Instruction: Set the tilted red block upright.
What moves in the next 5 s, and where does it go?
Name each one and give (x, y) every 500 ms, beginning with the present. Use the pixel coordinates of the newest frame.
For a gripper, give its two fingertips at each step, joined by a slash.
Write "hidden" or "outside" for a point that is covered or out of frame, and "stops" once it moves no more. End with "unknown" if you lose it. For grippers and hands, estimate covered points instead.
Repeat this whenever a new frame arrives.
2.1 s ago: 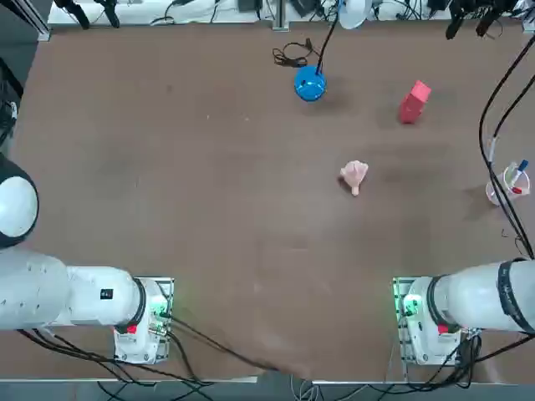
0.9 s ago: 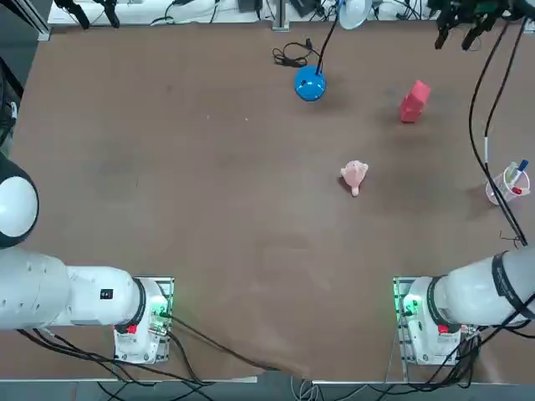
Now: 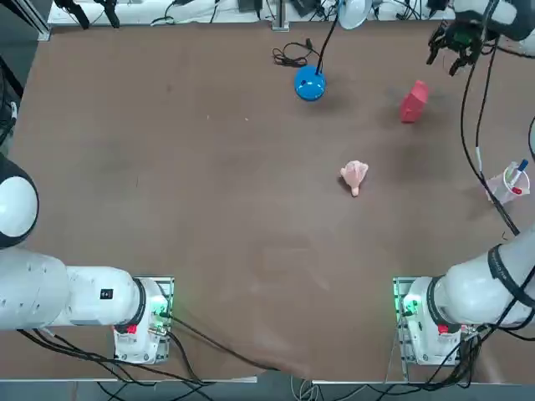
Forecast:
right gripper: (428, 64)/(451, 75) (423, 71)/(444, 83) (417, 78)/(437, 91) (413, 82)/(432, 97) (411, 84)/(429, 99) (409, 85)/(428, 100) (409, 86)/(428, 100) stops

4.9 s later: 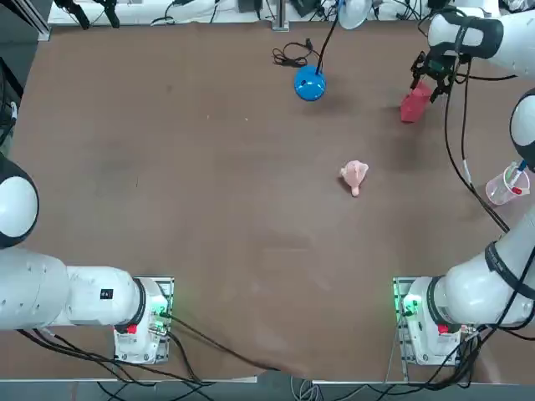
right gripper: (412, 89)/(432, 102) (411, 90)/(431, 103) (413, 90)/(431, 99) (414, 90)/(432, 95) (415, 89)/(433, 91) (414, 91)/(431, 89) stops

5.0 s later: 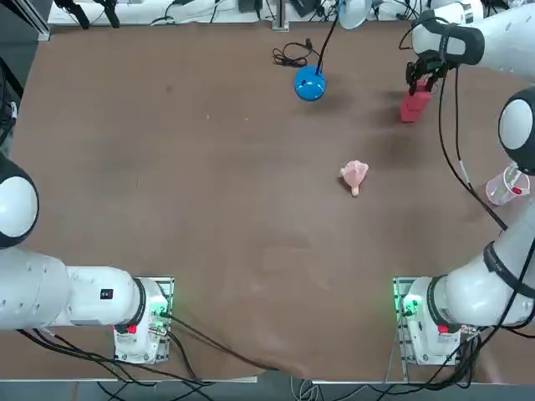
right gripper: (411, 95)/(428, 91) (411, 96)/(428, 92) (412, 96)/(429, 92) (411, 97)/(428, 93) (411, 97)/(428, 93) (410, 96)/(431, 93) (410, 92)/(433, 89) (421, 75)/(446, 70) (428, 55)/(454, 49) (432, 34)/(462, 29) (441, 23)/(473, 18)

